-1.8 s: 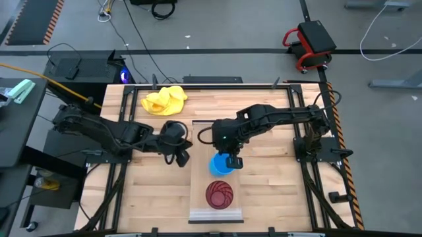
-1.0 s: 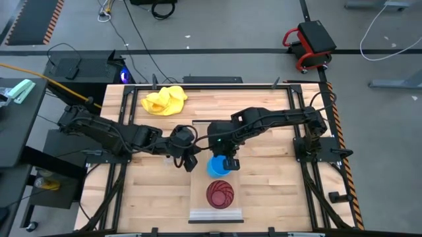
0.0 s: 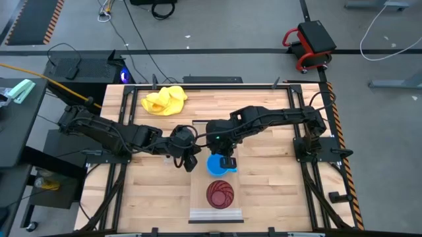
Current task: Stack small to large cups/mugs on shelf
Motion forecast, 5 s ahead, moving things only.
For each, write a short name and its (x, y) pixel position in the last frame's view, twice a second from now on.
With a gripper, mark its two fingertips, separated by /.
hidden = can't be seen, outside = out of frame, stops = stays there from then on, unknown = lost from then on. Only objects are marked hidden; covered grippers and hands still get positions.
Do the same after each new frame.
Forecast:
robot's left gripper: (200, 148)/(201, 150) (200, 148)/(201, 150) (200, 149)/(201, 150) (201, 148)/(202, 149) (204, 149)/(204, 150) (183, 142)/(183, 143) (149, 144)/(150, 146) (159, 158)/(161, 159) (167, 160)/(168, 160) (173, 159)/(174, 159) (173, 160)/(173, 160)
robot's right gripper: (217, 155)/(217, 152) (223, 138)/(223, 135) (253, 157)/(253, 156) (235, 171)/(235, 171) (236, 168)/(236, 168) (251, 159)/(252, 158) (268, 151)/(269, 149) (270, 159)/(271, 157) (269, 156)/(270, 154) stops

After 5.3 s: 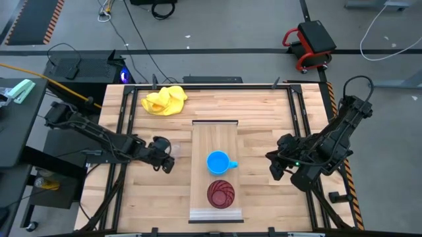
small clear mug: (173, 150) (175, 148) (176, 147) (177, 147) (178, 147) (179, 147) (179, 147) (179, 147) (179, 146) (178, 145) (177, 141)
robot's left gripper: (174, 159)/(174, 159) (181, 157)/(181, 157) (187, 148)/(187, 148) (168, 138)/(168, 139) (161, 134)/(164, 137) (167, 132)/(171, 136) (169, 138)/(173, 141) (165, 139)/(169, 142) (169, 140)/(171, 141) (170, 140)/(170, 140) (165, 130)/(165, 130)

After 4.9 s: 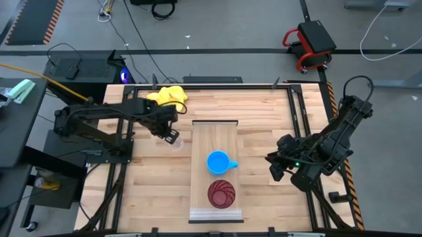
small clear mug: (174, 142) (187, 136) (200, 131) (213, 135) (215, 137) (216, 139) (215, 139) (217, 139) (219, 139) stops
robot's left gripper: (166, 135)/(166, 135) (169, 118)/(169, 118) (189, 120)/(189, 120) (202, 125)/(202, 125) (206, 127)/(206, 127) (204, 129)/(204, 129) (203, 129)/(203, 129) (205, 130)/(205, 130) (208, 131)/(208, 131) (209, 131)/(210, 132) (209, 131)/(211, 132)
robot's right gripper: (265, 159)/(268, 156) (266, 158)/(268, 155) (263, 154)/(266, 151) (267, 143)/(270, 141) (259, 136)/(263, 133) (247, 130)/(249, 128) (245, 134)/(245, 133) (235, 139)/(236, 138) (230, 142)/(230, 141) stops

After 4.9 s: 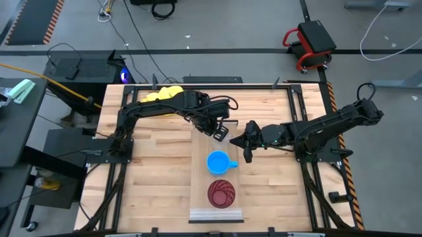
robot's left gripper: (209, 131)/(211, 132) (211, 126)/(214, 128) (200, 116)/(202, 118) (187, 88)/(189, 90) (178, 88)/(179, 89) (165, 115)/(166, 115) (171, 126)/(171, 126) (174, 130)/(174, 130) (174, 131)/(174, 131) (177, 129)/(177, 129) (175, 124)/(176, 125)
robot's right gripper: (229, 141)/(230, 141) (229, 141)/(230, 141) (233, 142)/(233, 142) (250, 143)/(250, 143) (249, 144)/(249, 144) (252, 179)/(252, 179) (238, 192)/(238, 192) (230, 201)/(230, 201) (229, 201)/(229, 201) (247, 178)/(247, 178) (267, 153)/(266, 152)

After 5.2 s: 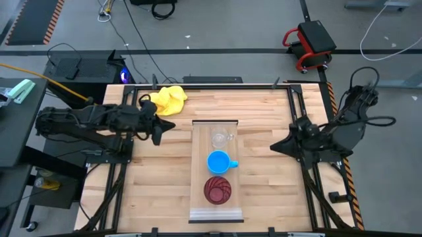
robot's left gripper: (175, 125)/(175, 125) (156, 119)/(156, 120) (163, 131)/(163, 132) (142, 125)/(141, 126) (124, 117)/(124, 119) (143, 128)/(142, 129) (152, 134)/(151, 134) (157, 137)/(156, 138) (162, 142)/(162, 144) stops
robot's right gripper: (270, 148)/(270, 148) (293, 133)/(292, 132) (301, 161)/(300, 161) (322, 142)/(321, 142) (338, 123)/(337, 122) (327, 137)/(326, 136) (316, 144)/(315, 143) (312, 146)/(311, 146) (289, 169)/(288, 168) (283, 175)/(282, 174) (283, 175)/(282, 174)

